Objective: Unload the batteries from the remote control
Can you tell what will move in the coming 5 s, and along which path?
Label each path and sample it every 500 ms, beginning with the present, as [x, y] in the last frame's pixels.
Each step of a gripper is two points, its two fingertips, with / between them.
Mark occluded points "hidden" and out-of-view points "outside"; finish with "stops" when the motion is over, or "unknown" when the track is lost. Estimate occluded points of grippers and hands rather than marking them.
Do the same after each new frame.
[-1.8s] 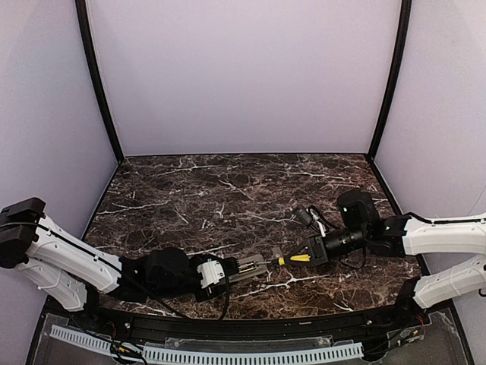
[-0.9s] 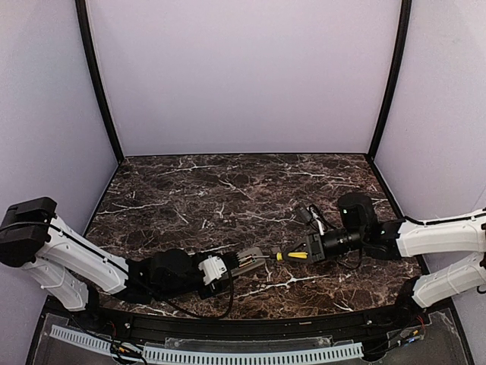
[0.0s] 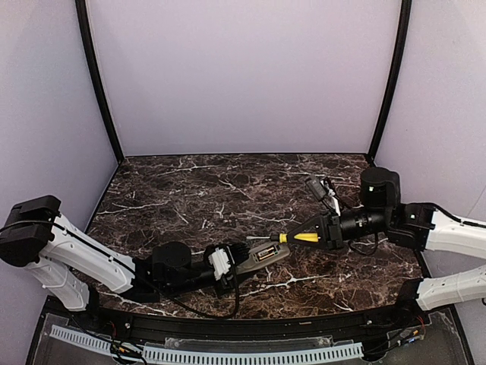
gray remote control: [263, 258] [261, 251] [258, 246] [259, 245] [259, 244] [260, 246] [260, 249] [259, 250] [257, 254] [256, 260] [256, 266]
yellow-handled screwdriver: [287, 237] [302, 243] [304, 239] [298, 237] [295, 236] [295, 238] [292, 242] [287, 245] [283, 250] [280, 256] [279, 261]
small black and copper battery: [266, 252] [264, 246] [261, 242] [262, 239] [262, 239] [263, 240] [264, 243] [263, 245] [261, 248] [260, 256] [260, 261]
small black and copper battery: [267, 255] [265, 249] [263, 245] [263, 242] [264, 242] [264, 244] [266, 246] [264, 248] [262, 251] [261, 259] [262, 265]
robot's left gripper: [249, 250]/[258, 270] [247, 246]/[257, 264] [244, 243]/[255, 260] [244, 241]/[256, 258] [245, 241]/[257, 258] [246, 242]/[257, 259] [246, 244]/[257, 261] [246, 246]/[257, 263] [245, 249]/[255, 266] [243, 255]/[253, 272] [243, 263]/[254, 278]
robot's right gripper: [288, 238]/[288, 236] [301, 243]/[304, 242] [304, 238]/[307, 238] [297, 235]/[300, 236] [294, 235]/[297, 236] [295, 237]/[298, 237] [291, 242]/[294, 242] [286, 245]/[289, 246] [283, 250]/[286, 251] [280, 256]/[284, 256] [280, 262]/[283, 262]

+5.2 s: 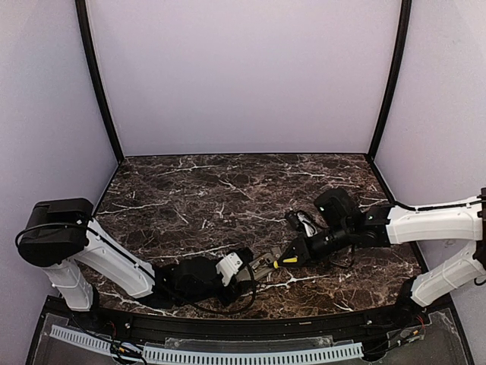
gray remote control: [257, 268] [258, 276] [261, 278] [263, 277] [264, 275] [264, 268] [248, 241] [222, 219] [214, 238] [218, 246] [225, 251]
yellow-handled screwdriver: [279, 263] [281, 267] [280, 267] [281, 263] [279, 251] [297, 228] [309, 207] [310, 201] [296, 213] [281, 219] [265, 225]
small black and copper battery: [260, 263] [261, 269] [258, 268] [258, 267] hidden hidden hidden [236, 243] [236, 243] hidden hidden
small black and copper battery: [262, 267] [263, 274] [265, 275] [267, 274] [269, 272] [268, 265] [255, 240] [228, 218] [222, 240] [226, 248] [232, 253]
robot's left gripper: [243, 266]/[254, 280] [247, 274]/[258, 286] [248, 274]/[258, 283] [250, 275]/[260, 283] [252, 276]/[261, 284] [253, 269]/[262, 280] [236, 234]/[244, 252] [208, 212]/[215, 231] [205, 231]/[207, 250] [211, 238]/[213, 256] [219, 243]/[220, 261]
robot's right gripper: [279, 264]/[283, 264] [280, 268]/[284, 268] [279, 266]/[282, 266] [280, 264]/[284, 265] [277, 250]/[281, 251] [297, 228]/[301, 227] [306, 205]/[310, 204] [309, 200]/[312, 198] [299, 214]/[301, 211] [281, 219]/[282, 215] [265, 230]/[265, 225]

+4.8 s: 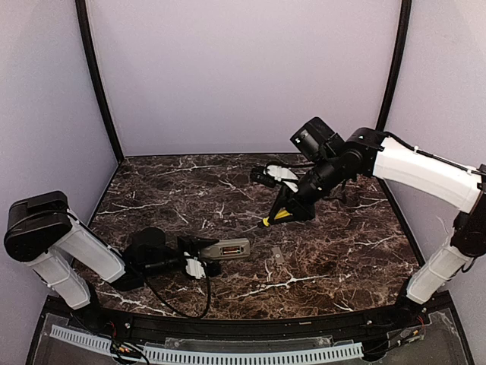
yellow-handled screwdriver: [270, 220] [254, 235] [246, 244] [247, 246] [247, 249] [246, 248] [247, 245] [248, 241] [249, 241] [247, 243] [245, 243]
small black and copper battery: [232, 251] [234, 256] [235, 260] [235, 260] [235, 261] [236, 258] [237, 256] [239, 253] [240, 251] [238, 256] [237, 257]
robot's left gripper: [218, 241]/[219, 258] [221, 245]/[222, 262] [222, 249]/[222, 265] [222, 248]/[222, 265] [222, 250]/[221, 266] [222, 250]/[221, 266] [224, 245]/[224, 262] [226, 244]/[226, 261] [228, 240]/[228, 258] [226, 244]/[225, 262] [225, 245]/[223, 262]
robot's right gripper: [270, 222]/[271, 218] [256, 238]/[256, 233] [251, 244]/[251, 239] [251, 247]/[252, 242] [248, 250]/[249, 245] [246, 252]/[247, 247] [249, 244]/[250, 239] [250, 241]/[251, 236] [250, 241]/[252, 235] [248, 245]/[249, 240] [248, 246]/[248, 240]

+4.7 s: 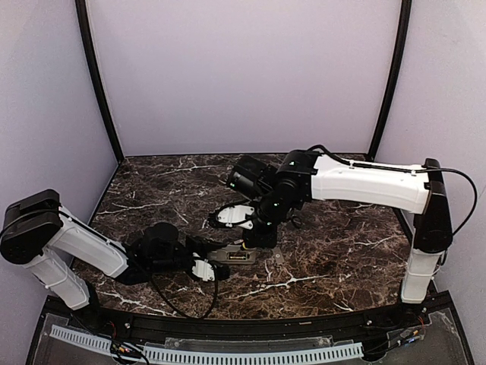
gray remote control: [230, 255] [229, 254] [227, 252] [225, 251] [225, 250] [225, 252] [226, 253] [224, 248] [224, 240] [225, 232] [218, 220]
yellow-handled screwdriver: [247, 244] [244, 243] [242, 242] [239, 242] [238, 241] [242, 243] [244, 244] [246, 241] [248, 234] [250, 225] [258, 218]
small black and copper battery: [238, 258] [237, 256] [235, 254] [234, 254] [233, 253] [234, 256] [234, 256] [240, 266] [245, 271] stops
robot's left gripper: [225, 245]/[224, 262] [224, 244]/[223, 262] [223, 242]/[221, 259] [221, 241]/[219, 258] [221, 241]/[218, 257] [221, 244]/[218, 260] [222, 245]/[219, 261] [223, 239]/[219, 254] [222, 236]/[217, 251] [219, 226]/[218, 243] [209, 214]/[213, 232]
robot's right gripper: [248, 246]/[249, 241] [247, 245]/[247, 240] [245, 243]/[246, 237] [244, 242]/[244, 237] [242, 242]/[242, 237] [246, 243]/[247, 238] [249, 245]/[249, 240] [251, 239]/[252, 234] [251, 235]/[252, 231] [252, 225]/[253, 221] [260, 223]/[262, 218]

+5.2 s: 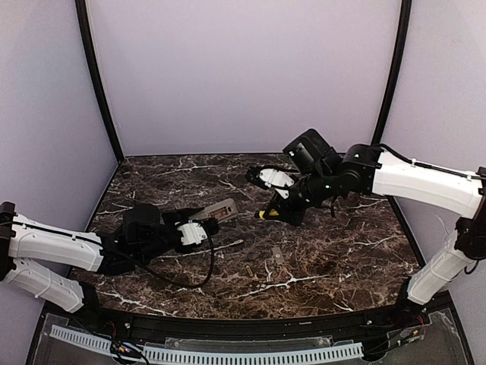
gray remote control: [213, 214] [192, 193] hidden hidden hidden hidden [194, 245] stops
yellow-handled screwdriver: [264, 214] [275, 208] [273, 206] [270, 211] [265, 211] [258, 212] [245, 222] [243, 231] [241, 235] stops
robot's left gripper: [202, 208]/[209, 227] [179, 197]/[195, 207] [174, 230]/[191, 233] [177, 241]/[194, 242] [176, 244]/[200, 246] [165, 236]/[196, 238] [151, 232]/[181, 234] [151, 232]/[181, 235] [151, 232]/[181, 235] [133, 197]/[167, 203] [101, 187]/[133, 189]
robot's right gripper: [266, 216]/[268, 211] [274, 208]/[278, 205] [273, 206]/[277, 205] [267, 210]/[272, 210] [264, 212]/[268, 212] [248, 212]/[252, 211] [242, 222]/[245, 221] [242, 223]/[248, 223] [242, 222]/[253, 221] [255, 169]/[280, 165] [321, 166]/[350, 161]

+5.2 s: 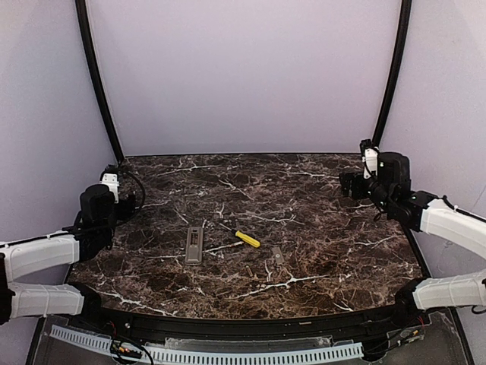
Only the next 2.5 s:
robot's left gripper: [99, 191]/[129, 193] [105, 196]/[133, 200] stops
robot's right gripper: [341, 175]/[370, 172] [361, 191]/[389, 188] [366, 194]/[393, 193] [363, 191]/[389, 190] stops

